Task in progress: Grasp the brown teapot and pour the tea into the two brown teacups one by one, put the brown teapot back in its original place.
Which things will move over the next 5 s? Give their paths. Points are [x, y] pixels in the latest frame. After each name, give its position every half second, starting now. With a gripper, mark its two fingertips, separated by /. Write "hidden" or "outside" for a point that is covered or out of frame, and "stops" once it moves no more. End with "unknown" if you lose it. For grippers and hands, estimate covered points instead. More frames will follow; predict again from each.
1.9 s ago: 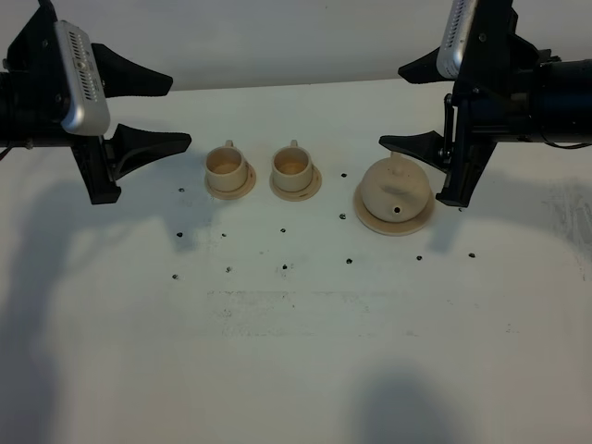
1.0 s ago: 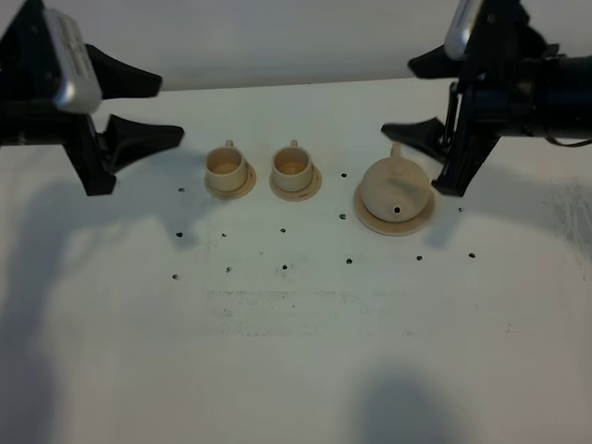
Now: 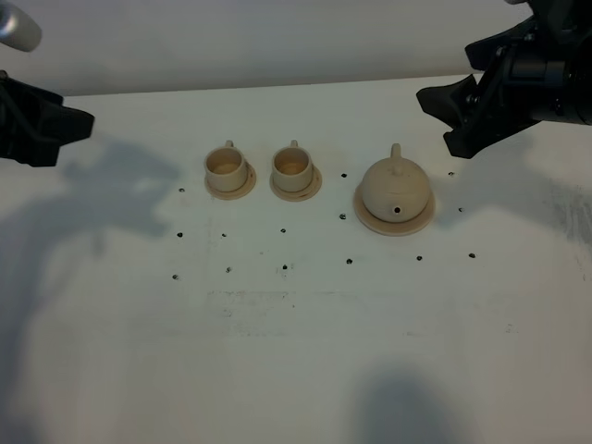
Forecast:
left gripper: [93, 121]/[63, 99] [38, 137]/[24, 124] [5, 146]/[0, 139] outside outside outside outside outside outside outside outside
right gripper: [417, 95]/[465, 50] [424, 94]/[474, 53] [423, 89]/[476, 54] [415, 78]/[465, 51] [405, 85]/[449, 62] [386, 105]/[428, 79] [373, 103]/[413, 77] [364, 111]/[400, 83] [352, 113]/[386, 84] [346, 111]/[379, 79] [343, 107]/[373, 73]

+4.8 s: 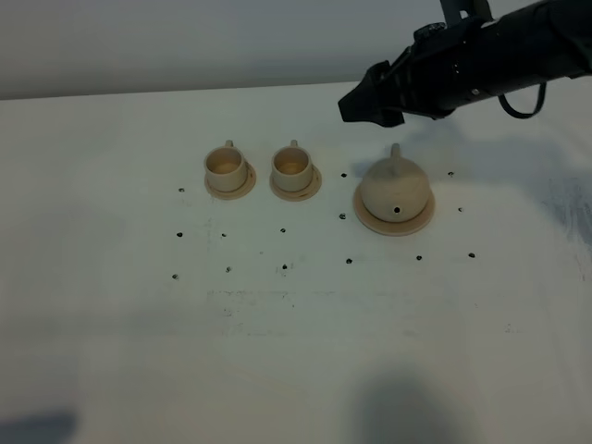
right gripper: [340, 111]/[373, 77] [346, 100]/[373, 68] [349, 93]/[374, 66] [349, 101]/[380, 80] [354, 108]/[394, 95] [360, 115]/[404, 106] [366, 126]/[409, 116] [373, 134]/[415, 123] [378, 142]/[421, 130] [385, 146]/[427, 134] [394, 148]/[436, 136]

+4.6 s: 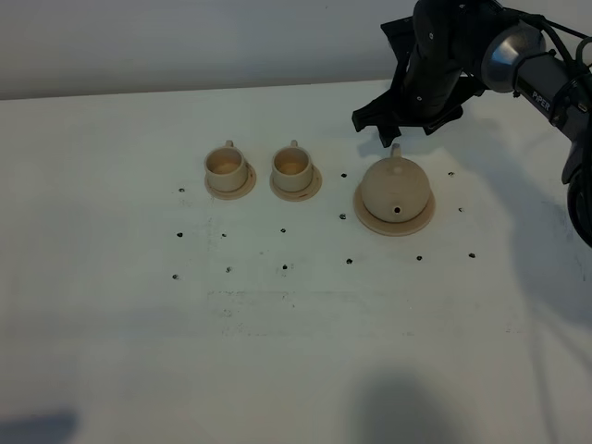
right gripper: [386, 146]/[427, 134] [395, 149]/[437, 136] [405, 151]/[447, 138] [411, 153]/[453, 139] [409, 155]/[450, 141] [405, 158]/[446, 143] [407, 159]/[448, 145] [409, 160]/[450, 146] [412, 160]/[452, 143] [414, 160]/[455, 142] [414, 157]/[456, 138]

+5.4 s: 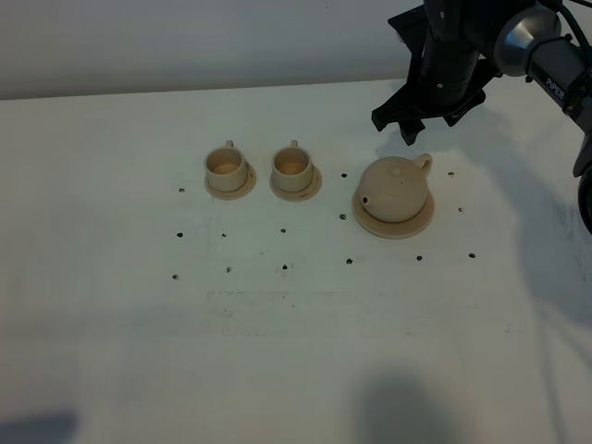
right gripper: [409, 144]/[451, 126] [407, 146]/[449, 128] [410, 143]/[452, 124] [418, 154]/[460, 136] [430, 166]/[473, 149] [448, 171]/[495, 154] [456, 139]/[507, 128] [450, 134]/[495, 124] [436, 147]/[482, 136] [432, 152]/[476, 141] [431, 159]/[474, 146]

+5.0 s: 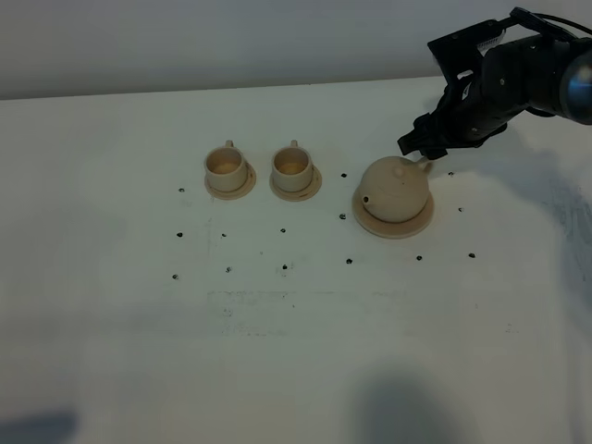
brown teapot: [396, 189] [400, 187] [399, 186] [399, 186] [399, 186] [399, 188] [399, 190] [392, 193] [383, 195] stops
large brown saucer: [393, 207] [393, 207] [393, 207] [393, 207] [393, 207] [393, 207] [392, 207] [388, 208] [382, 209] stops
right gripper: [431, 159]/[474, 146] [435, 169]/[480, 156] [436, 157]/[481, 142] [450, 163]/[494, 144] [452, 169]/[496, 148] [447, 176]/[491, 154] [441, 186]/[487, 162] [433, 196]/[476, 172] [425, 205]/[465, 182] [429, 198]/[470, 175] [448, 184]/[492, 161]

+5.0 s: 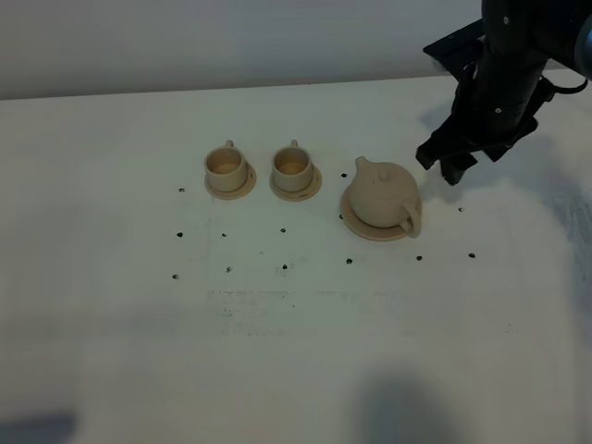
brown teapot: [384, 195] [384, 195] [384, 195] [384, 195] [384, 195] [384, 195] [385, 195] [387, 196] [390, 185] [374, 169] [355, 159]
right gripper: [451, 184]/[495, 161] [414, 186]/[455, 163] [401, 210]/[441, 189] [398, 222]/[437, 202] [397, 222]/[436, 202] [401, 220]/[432, 203] [403, 222]/[424, 208] [409, 220]/[423, 210] [417, 207]/[428, 200] [407, 191]/[418, 184] [393, 180]/[403, 174]

